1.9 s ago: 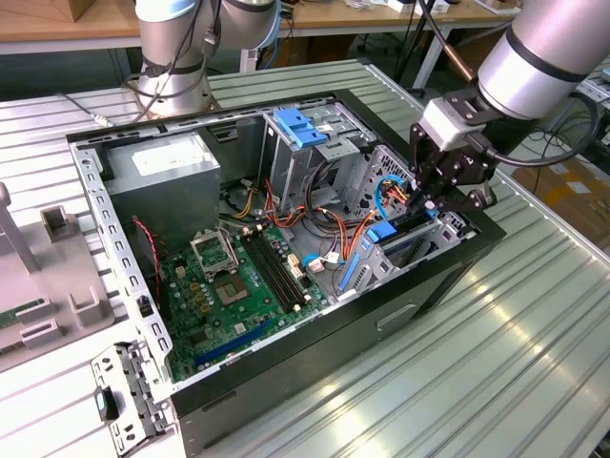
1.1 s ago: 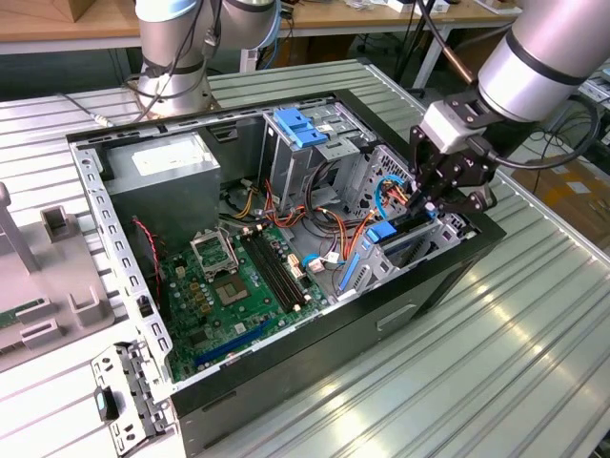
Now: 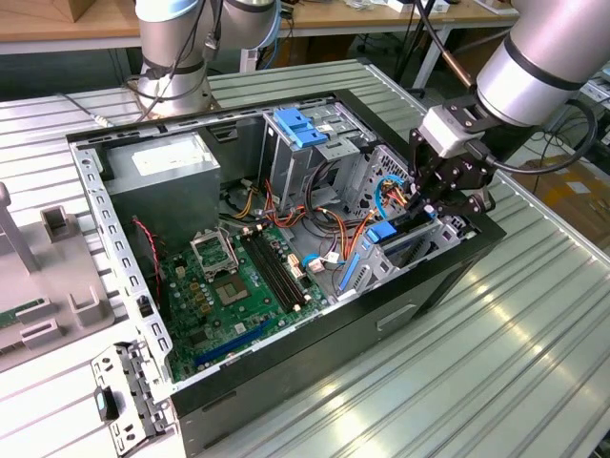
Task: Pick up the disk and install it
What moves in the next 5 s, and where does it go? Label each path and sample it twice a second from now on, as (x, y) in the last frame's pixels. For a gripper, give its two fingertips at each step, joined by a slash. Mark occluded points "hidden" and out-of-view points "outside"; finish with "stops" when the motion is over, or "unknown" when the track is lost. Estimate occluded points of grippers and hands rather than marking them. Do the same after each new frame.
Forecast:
gripper: (414, 207)/(418, 212) (414, 207)/(418, 213) (413, 205)/(420, 214) (416, 199)/(424, 209) (416, 198)/(422, 207) (416, 202)/(417, 203) (415, 204)/(416, 205) (415, 205)/(415, 205) (419, 200)/(419, 200) (424, 194)/(424, 194) (429, 189)/(430, 190)

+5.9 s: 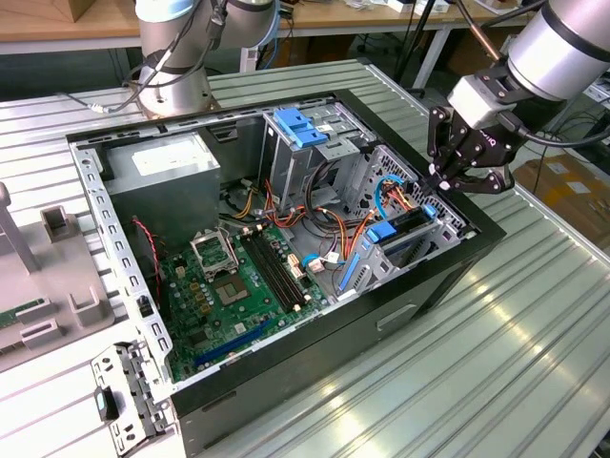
gripper: (431, 188)/(431, 189) (431, 188)/(431, 189) (427, 183)/(435, 194) (426, 180)/(437, 196) (427, 176)/(439, 193) (426, 173)/(438, 190) (418, 172)/(430, 189) (410, 172)/(421, 188) (407, 173)/(418, 189) (408, 179)/(421, 194) (407, 182)/(419, 197)

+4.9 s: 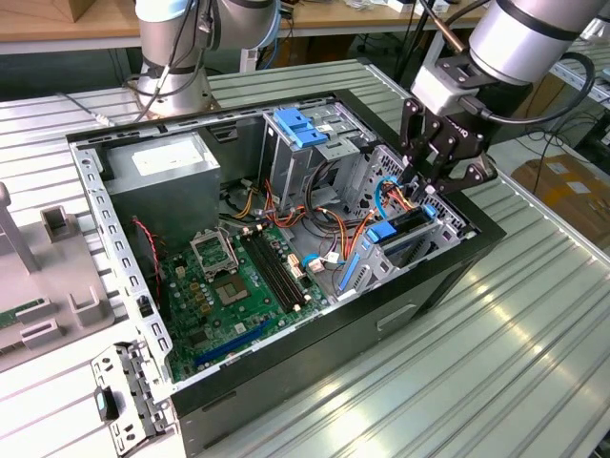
gripper: (407, 181)/(419, 196) (406, 182)/(419, 197) (411, 187)/(414, 192) (411, 188)/(414, 192) (411, 188)/(415, 192) (414, 192)/(417, 196) (416, 196)/(419, 200) (416, 198)/(419, 202) (415, 201)/(418, 205) stops

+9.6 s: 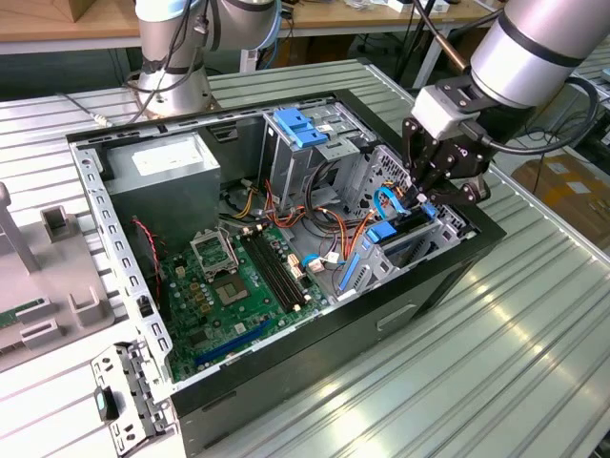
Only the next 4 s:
gripper: (409, 201)/(412, 206) (410, 204)/(410, 204) (409, 206)/(409, 207) (407, 209)/(408, 209) (408, 208)/(408, 209) (411, 204)/(412, 204) (418, 199)/(419, 199) (425, 192)/(425, 193) (426, 190)/(426, 191)

